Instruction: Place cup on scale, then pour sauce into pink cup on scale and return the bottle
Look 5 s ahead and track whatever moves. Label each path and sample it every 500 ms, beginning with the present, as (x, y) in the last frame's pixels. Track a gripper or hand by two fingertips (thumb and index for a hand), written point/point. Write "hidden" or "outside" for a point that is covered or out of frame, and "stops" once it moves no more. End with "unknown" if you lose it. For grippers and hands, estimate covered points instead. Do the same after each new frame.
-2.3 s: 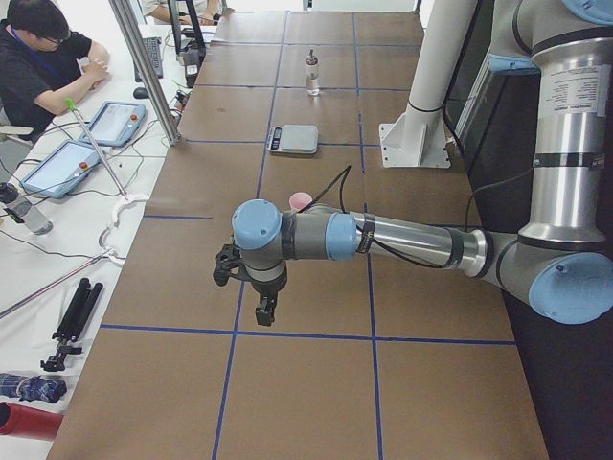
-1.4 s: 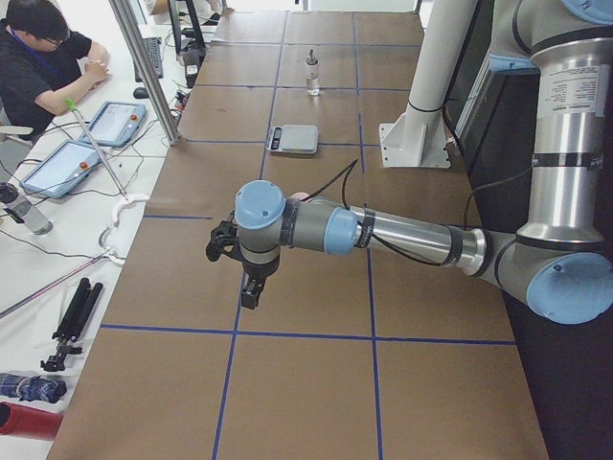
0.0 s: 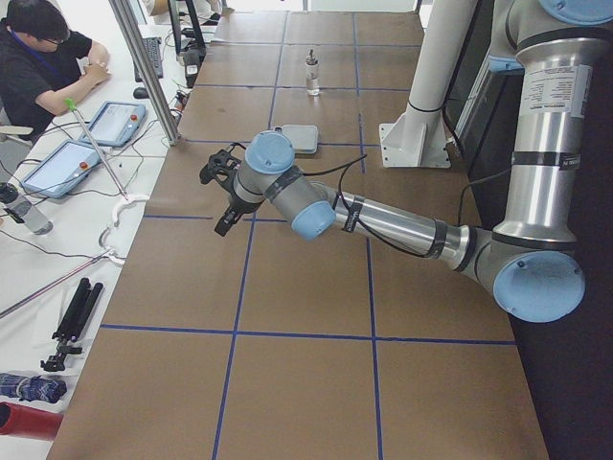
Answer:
pink cup: hidden (301, 207) (302, 207) (303, 207) (303, 207) (301, 187) (298, 163) (294, 143) (289, 132) (284, 121) (288, 123)
robot's left gripper: (237, 224)/(252, 199) (273, 215)/(275, 193) (298, 213)/(298, 199) (306, 216)/(307, 204) (306, 214)/(306, 211) (305, 205)/(305, 204) (304, 177)/(304, 177) (292, 141)/(292, 141) (280, 126)/(280, 126) (284, 122)/(284, 122) (289, 125)/(289, 125)

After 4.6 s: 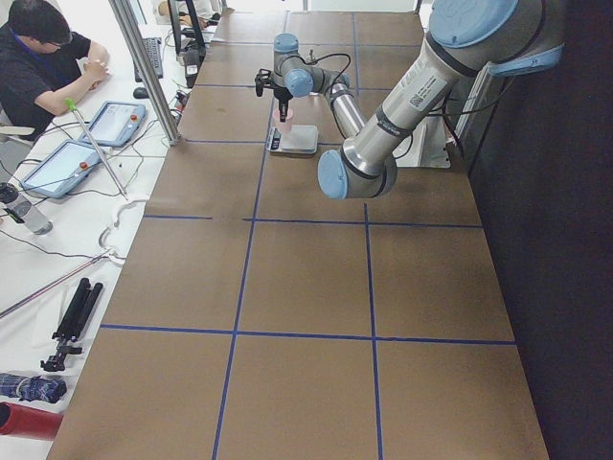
pink cup: (284, 120) (289, 123) (294, 127) stops
hand on the left: (101, 62)/(108, 69) (101, 63)/(108, 70) (99, 64)/(105, 70) (68, 55)/(70, 61) (38, 46)/(35, 51) (17, 40)/(11, 44) (17, 40)/(11, 42) (18, 39)/(11, 41) (20, 41)/(13, 41) (22, 43)/(15, 43) (23, 44)/(16, 43)
robot's left gripper: (284, 122)/(284, 121) (290, 125)/(290, 125) (295, 126)/(295, 125) (297, 127)/(297, 126) (298, 128)/(299, 121) (293, 130)/(301, 113) (245, 176)/(264, 163) (227, 252)/(246, 230) (242, 286)/(258, 258) stops
robot's right gripper: (290, 5)/outside (290, 5)/outside (290, 5)/outside (290, 5)/outside (290, 5)/outside (289, 2)/outside (296, 14)/(297, 10) (311, 33)/(315, 29) (323, 46)/(327, 41) (327, 56)/(332, 50) (324, 64)/(329, 57)

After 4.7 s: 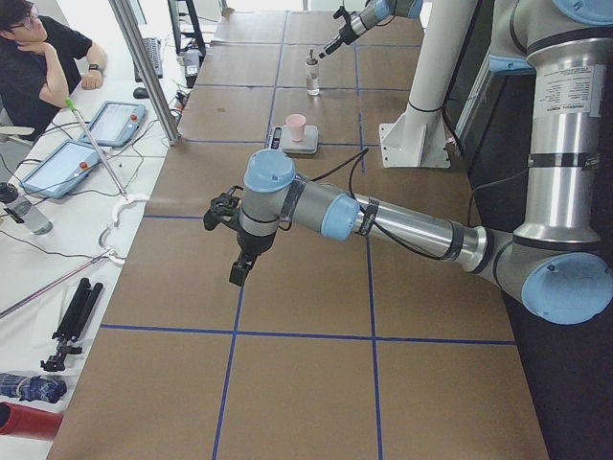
robot's right gripper: (326, 60)/(331, 53) (323, 66)/(328, 60) (321, 71)/(326, 64) (319, 76)/(324, 66) (318, 79)/(324, 68) (318, 83)/(323, 72) (317, 85)/(322, 74) (314, 83)/(320, 72) (313, 82)/(319, 71) (312, 80)/(316, 73) (309, 74)/(312, 65)

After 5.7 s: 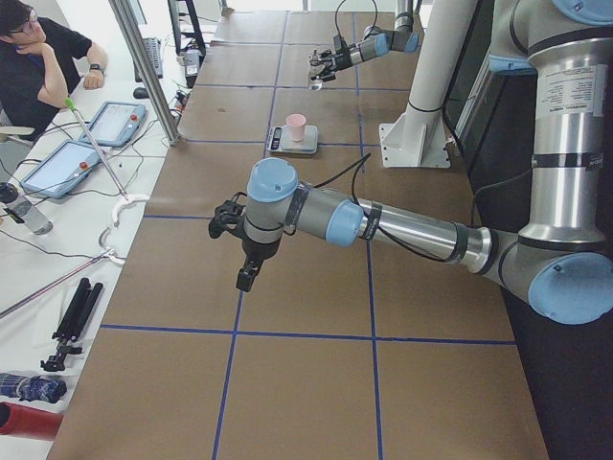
clear glass sauce bottle: (315, 72) (311, 72) (307, 73) (303, 74) (299, 76) (295, 79) (291, 81) (287, 85) stops
robot's left gripper: (246, 288)/(263, 259) (249, 286)/(265, 257) (249, 286)/(265, 257) (249, 286)/(265, 256) (249, 286)/(265, 256) (250, 286)/(265, 257) (251, 287)/(266, 257) (253, 288)/(268, 258) (255, 291)/(269, 261) (255, 294)/(269, 263) (257, 296)/(270, 265)
robot's right gripper: (316, 81)/(315, 70) (322, 90)/(318, 77) (321, 91)/(316, 78) (309, 88)/(303, 74) (298, 86)/(294, 71) (296, 87)/(291, 72) (293, 94)/(289, 79) (291, 96)/(286, 83) (288, 99)/(285, 86) (287, 96)/(284, 84) (286, 93)/(284, 82)

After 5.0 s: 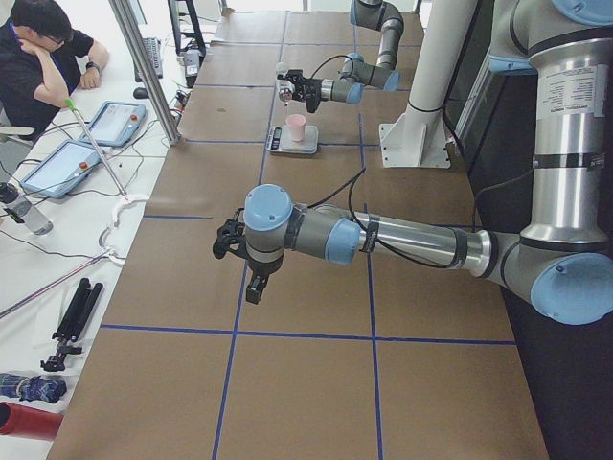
clear glass sauce bottle: (284, 83) (284, 83) (285, 83) (286, 84) (289, 86) (291, 88) (296, 93) (300, 95) (302, 94) (305, 88) (308, 76)
robot's left gripper: (257, 296)/(270, 265) (258, 297)/(271, 266) (258, 297)/(271, 266) (257, 296)/(270, 265) (256, 295)/(270, 264) (255, 293)/(269, 262) (255, 291)/(269, 261) (254, 290)/(269, 260) (253, 288)/(268, 257) (253, 285)/(268, 254) (253, 280)/(268, 250)
robot's right gripper: (286, 93)/(284, 82) (287, 93)/(285, 82) (288, 93)/(285, 82) (288, 93)/(286, 82) (288, 94)/(286, 82) (291, 97)/(289, 84) (299, 105)/(296, 91) (302, 111)/(299, 96) (306, 108)/(302, 95) (306, 98)/(304, 88) (310, 84)/(308, 75)

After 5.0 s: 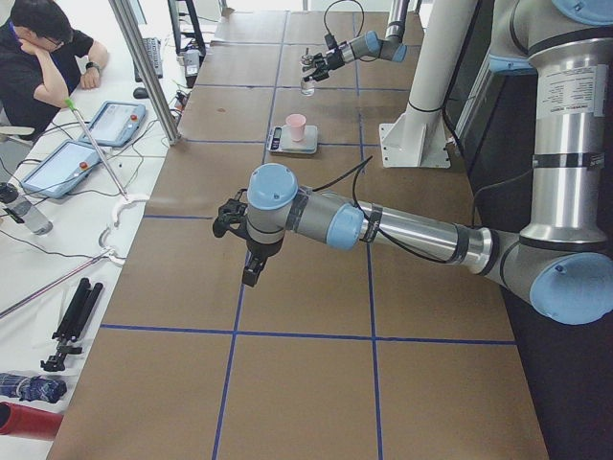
hand on the left: (24, 44)/(19, 39) (24, 44)/(19, 39) (24, 44)/(19, 39) (24, 44)/(19, 39) (24, 44)/(19, 39) (24, 44)/(19, 39) (24, 45)/(20, 40) (25, 45)/(20, 40) (26, 44)/(22, 40) (47, 48)/(45, 48) (75, 55)/(76, 60)

